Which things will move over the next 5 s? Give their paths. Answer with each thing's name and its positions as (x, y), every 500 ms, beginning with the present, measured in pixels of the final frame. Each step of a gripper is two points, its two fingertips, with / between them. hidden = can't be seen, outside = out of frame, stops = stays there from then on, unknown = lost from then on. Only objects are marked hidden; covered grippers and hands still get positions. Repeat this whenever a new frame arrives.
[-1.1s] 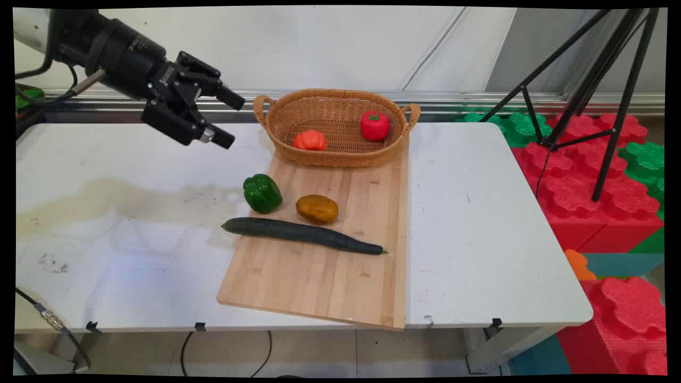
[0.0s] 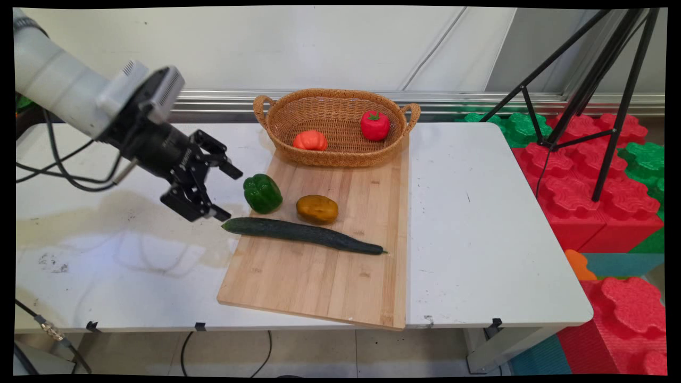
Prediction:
dark green cucumber: (302, 233) (302, 233) (302, 233) (302, 233) (302, 233) (302, 234) (301, 227) (299, 200) (297, 162) (296, 127) (304, 109)
black robot gripper: (240, 176)/(229, 218) (256, 196)/(245, 238) (272, 207)/(261, 247) (283, 214)/(272, 248) (287, 219)/(279, 245) (287, 222)/(281, 240) (284, 216)/(279, 234) (279, 191)/(274, 209) (275, 155)/(270, 173) (273, 121)/(269, 139) (284, 104)/(280, 122)

